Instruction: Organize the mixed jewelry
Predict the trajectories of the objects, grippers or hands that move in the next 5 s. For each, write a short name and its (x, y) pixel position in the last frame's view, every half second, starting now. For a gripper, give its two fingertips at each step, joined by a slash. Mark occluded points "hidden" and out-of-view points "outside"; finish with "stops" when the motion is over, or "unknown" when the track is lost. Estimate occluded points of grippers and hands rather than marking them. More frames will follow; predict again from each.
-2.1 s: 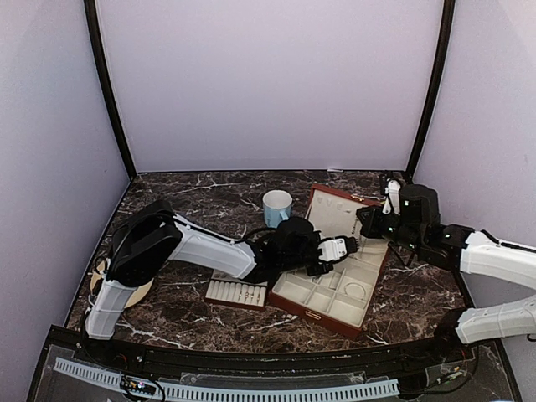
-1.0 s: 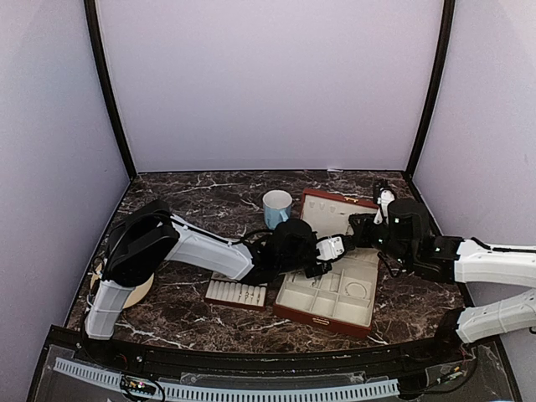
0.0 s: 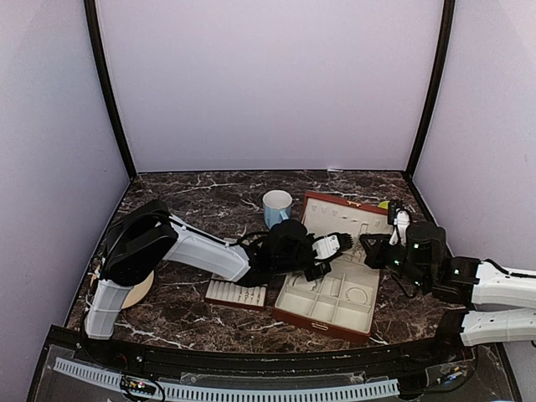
robot's right gripper: (361, 237)/(362, 237) (352, 226)/(353, 226) (344, 230)/(347, 231) (345, 227)/(356, 229) (343, 234)/(357, 237) (343, 235)/(359, 240) (353, 245)/(361, 248) (352, 248)/(361, 250) (348, 260)/(357, 263) (355, 263)/(363, 267) (348, 258)/(358, 262)

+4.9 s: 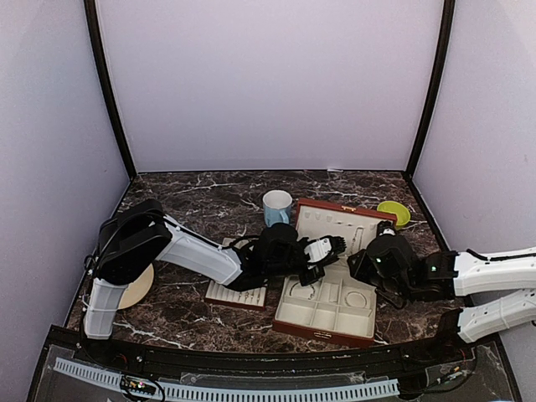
robot's left gripper: (336, 259)/(337, 260) (336, 259)/(337, 260) (335, 259)/(336, 260) (335, 259)/(335, 260) (335, 259)/(335, 260) (335, 259)/(335, 260) (335, 259)/(335, 260) (335, 258)/(335, 260) (339, 245)/(340, 247) (333, 242)/(338, 253) (311, 226)/(321, 243)
robot's right gripper: (349, 258)/(359, 262) (347, 260)/(358, 264) (346, 258)/(355, 261) (348, 257)/(349, 257) (349, 245)/(350, 245) (343, 238)/(349, 240) (343, 237)/(355, 242) (353, 235)/(366, 242) (354, 241)/(371, 248) (353, 239)/(369, 246) (354, 232)/(372, 238)

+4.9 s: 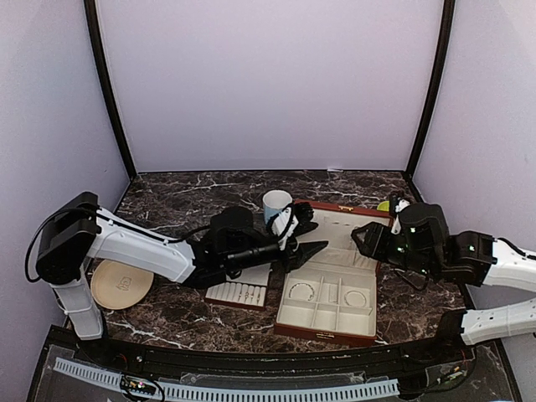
red-brown jewelry box: (332, 273) (332, 273) (333, 271) (336, 259) (339, 247) (342, 236) stops
cream ring and earring tray: (240, 274) (240, 274) (240, 274) (240, 274) (240, 274) (240, 274) (240, 274) (238, 274) (232, 281) (231, 293) (230, 305)
thin chain necklace: (354, 240) (354, 240) (355, 238) (357, 228) (359, 217) (361, 206) stops
robot's left gripper: (316, 226)/(326, 244) (246, 215)/(264, 228) (205, 241)/(223, 242) (203, 246)/(222, 246) (198, 244)/(218, 243) (207, 249)/(224, 248) (216, 241)/(227, 242) (221, 243)/(226, 243) (228, 246)/(230, 246) (245, 252)/(247, 254) (249, 272)/(251, 275)
robot's right gripper: (353, 232)/(371, 238) (364, 248)/(386, 254) (367, 288)/(383, 292) (369, 285)/(375, 286) (379, 270)/(381, 271) (378, 249)/(381, 250) (367, 231)/(382, 236) (366, 225)/(384, 232) (369, 215)/(387, 222) (318, 239)/(333, 238) (289, 266)/(302, 266)

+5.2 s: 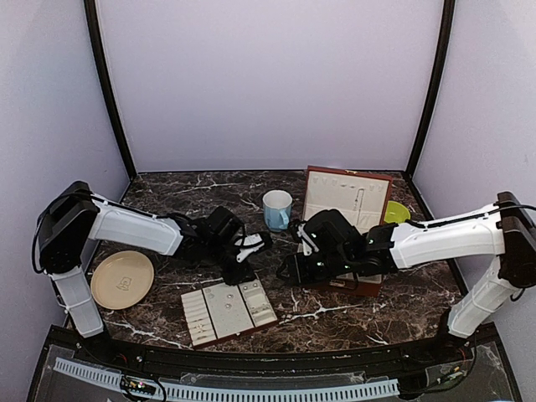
cream ring and earring tray: (229, 311) (229, 311) (229, 311) (231, 310) (243, 283) (287, 256) (343, 252) (354, 251) (346, 252) (342, 252) (339, 253)
robot's left gripper: (248, 267)/(254, 278) (198, 224)/(216, 234) (180, 203)/(197, 204) (183, 202)/(199, 203) (176, 196)/(192, 197) (157, 173)/(177, 175) (145, 176)/(167, 179) stops
robot's right gripper: (277, 275)/(291, 273) (262, 288)/(274, 285) (261, 297)/(272, 294) (267, 294)/(269, 294) (268, 280)/(270, 280) (330, 238)/(332, 238) (391, 252)/(393, 252) (396, 247)/(397, 247) (385, 249)/(387, 249) (379, 249)/(381, 249) (377, 251)/(379, 251)

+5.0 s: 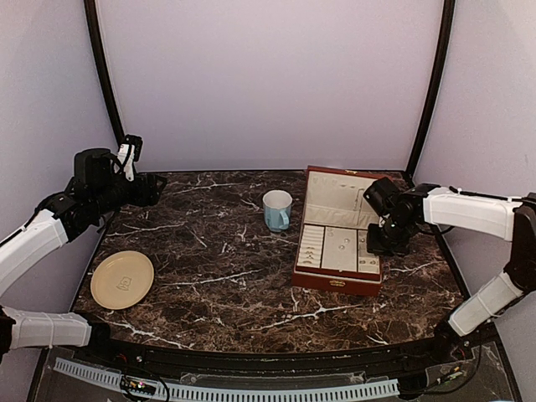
red-brown jewelry box: (342, 232) (342, 232) (342, 232) (342, 232) (342, 232) (342, 232) (342, 236) (341, 243) (339, 257) stops
thin chain necklace: (358, 203) (358, 203) (358, 203) (358, 203) (358, 203) (358, 203) (359, 210) (359, 218) hidden hidden hidden
robot's right gripper: (377, 252)/(379, 252) (373, 249)/(382, 251) (374, 244)/(392, 248) (373, 194)/(396, 203) (350, 146)/(379, 155) (340, 161)/(365, 165) (338, 169)/(360, 173) (337, 198)/(358, 204) (332, 223)/(351, 230) (328, 252)/(341, 258) (327, 257)/(338, 263)

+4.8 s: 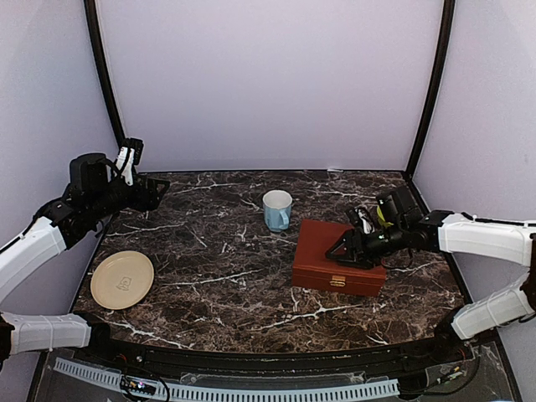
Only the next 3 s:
robot's left gripper: (146, 178)/(168, 183) (146, 178)/(168, 184) (144, 179)/(168, 183) (172, 194)/(194, 195) (107, 211)/(128, 204) (104, 230)/(128, 225) (104, 227)/(128, 223)
robot's right gripper: (326, 256)/(338, 262) (327, 257)/(339, 263) (325, 234)/(344, 241) (317, 169)/(341, 175) (404, 177)/(427, 188) (421, 208)/(446, 217) (425, 208)/(451, 217)

